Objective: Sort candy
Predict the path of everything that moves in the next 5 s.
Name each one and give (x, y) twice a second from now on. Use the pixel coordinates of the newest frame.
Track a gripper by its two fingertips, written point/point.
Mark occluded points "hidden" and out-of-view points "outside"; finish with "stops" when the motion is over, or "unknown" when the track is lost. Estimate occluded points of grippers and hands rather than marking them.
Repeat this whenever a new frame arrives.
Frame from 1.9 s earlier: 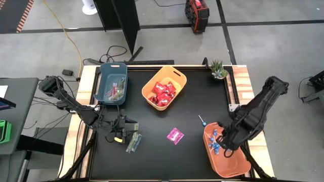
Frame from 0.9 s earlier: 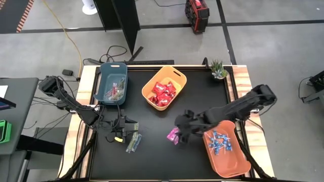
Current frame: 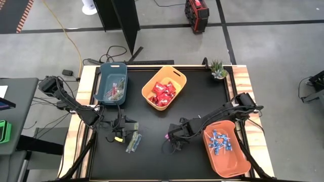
pink candy packet: (173, 136) (170, 139) (169, 139) (168, 139) hidden hidden (161, 142) hidden hidden hidden (166, 94)
robot's left gripper: (137, 123)/(137, 130) (137, 123)/(137, 130) (137, 123)/(137, 130) (137, 123)/(137, 130) (137, 123)/(137, 130) (137, 122)/(137, 130) (137, 122)/(137, 130) (137, 122)/(137, 130) (137, 123)/(137, 130) (137, 123)/(137, 130) (134, 129)/(134, 136)
robot's right gripper: (175, 138)/(176, 135) (171, 138)/(172, 137) (170, 146)/(172, 134) (171, 144)/(172, 134) (170, 140)/(171, 138) (165, 140)/(165, 140) (163, 140)/(163, 140) (159, 129)/(159, 129) (161, 97)/(161, 97) (161, 89)/(163, 85) (153, 112)/(154, 102)

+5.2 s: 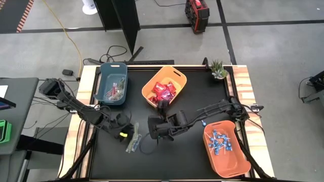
green candy stick: (136, 131) hidden hidden hidden hidden (131, 114) (118, 90) (111, 78) (111, 82) (112, 86) (112, 88)
robot's left gripper: (133, 127)/(134, 133) (132, 125)/(135, 130) (134, 127)/(137, 132) (135, 129)/(136, 130) (141, 120)/(141, 120) (117, 138)/(117, 138) (129, 100)/(129, 100) (112, 75)/(112, 75) (108, 80)/(114, 83) (125, 118)/(127, 125) (128, 129)/(130, 135)
robot's right gripper: (153, 117)/(154, 106) (154, 118)/(155, 109) (155, 120)/(156, 110) (155, 120)/(156, 110) (156, 115)/(158, 106) (158, 111)/(161, 103) (158, 110)/(161, 102) (158, 110)/(161, 102) (158, 111)/(161, 103) (165, 107)/(168, 99) (165, 106)/(169, 98)

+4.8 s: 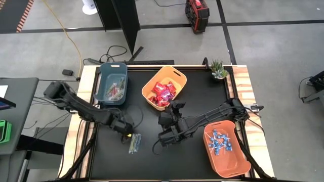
green candy stick: (133, 144) (133, 144) (133, 144) hidden hidden hidden hidden (131, 145) (125, 97) hidden hidden
robot's left gripper: (128, 127)/(130, 134) (131, 134)/(133, 140) (130, 134)/(133, 140) (122, 126)/(125, 132) (121, 129)/(126, 135) (123, 132)/(125, 135) (130, 134)/(130, 134) (130, 145)/(130, 145) (122, 93)/(123, 93) (109, 79)/(112, 81) (123, 88)/(129, 95)
robot's right gripper: (165, 106)/(169, 98) (165, 106)/(169, 98) (165, 106)/(169, 98) (165, 106)/(169, 99) (165, 107)/(169, 99) (165, 107)/(169, 99) (165, 107)/(169, 99) (165, 107)/(169, 99) (165, 107)/(169, 99) (169, 112)/(174, 104) (179, 124)/(184, 114)

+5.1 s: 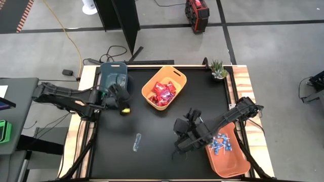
blue candy stick: (137, 143) (137, 143) (137, 143) (138, 140) (140, 138) (138, 132) (139, 131) (139, 131) (139, 131) stops
robot's left gripper: (126, 92)/(131, 101) (132, 123)/(133, 132) (136, 136)/(136, 146) (137, 133)/(140, 140) (139, 134)/(139, 134) (137, 132)/(137, 132) (138, 127)/(138, 127) (135, 129)/(136, 133) (133, 127)/(135, 137) (133, 128)/(134, 135) (133, 127)/(134, 132)
robot's right gripper: (180, 125)/(184, 115) (179, 117)/(183, 107) (178, 114)/(182, 105) (177, 114)/(181, 104) stops

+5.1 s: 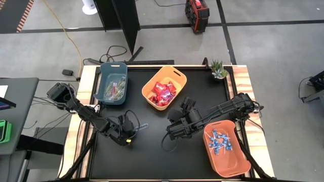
blue candy stick: (140, 128) (140, 127) (144, 126) (149, 121) (134, 99) (115, 80) (115, 87) (115, 89) (115, 89) hidden hidden
robot's left gripper: (133, 128)/(134, 131) (133, 129)/(133, 129) (138, 127)/(138, 127) (142, 123)/(142, 123) (128, 105)/(128, 105) (114, 87)/(114, 87) (112, 88)/(115, 89) (113, 86)/(119, 88) (118, 88)/(123, 91) (117, 84)/(123, 87) (118, 85)/(123, 88)
robot's right gripper: (176, 114)/(180, 105) (176, 114)/(180, 105) (176, 114)/(180, 105) (175, 113)/(179, 104) (175, 113)/(179, 103) (174, 113)/(179, 103) (172, 112)/(174, 102) (177, 93)/(178, 82) (184, 106)/(189, 99) (197, 129)/(203, 121) (198, 127)/(204, 122)

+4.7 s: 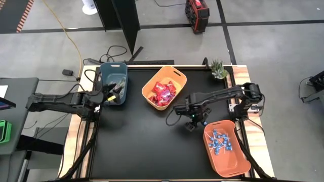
blue lollipop: (203, 120) (203, 120) (203, 120) hidden hidden (199, 122) (201, 133) hidden (227, 168) (221, 161) (214, 152)
salmon plastic basket: (226, 149) (226, 149) (226, 149) (226, 149) (226, 149) (226, 149) (226, 149) (226, 149) (226, 149) (222, 144) (217, 138)
robot's left gripper: (117, 84)/(122, 87) (118, 85)/(123, 88) (119, 86)/(124, 89) (119, 86)/(124, 89) (119, 85)/(124, 89) (119, 86)/(124, 89) (120, 87)/(125, 91) (122, 89)/(127, 93) (124, 91)/(128, 95) stops
robot's right gripper: (197, 131)/(203, 124) (199, 127)/(206, 122) (202, 127)/(207, 123) (203, 124)/(204, 124) (197, 121)/(197, 121) (198, 119)/(198, 119) (204, 135)/(204, 135) (219, 147)/(221, 146) (210, 141)/(220, 140) (214, 134)/(215, 134) (206, 128)/(206, 128)

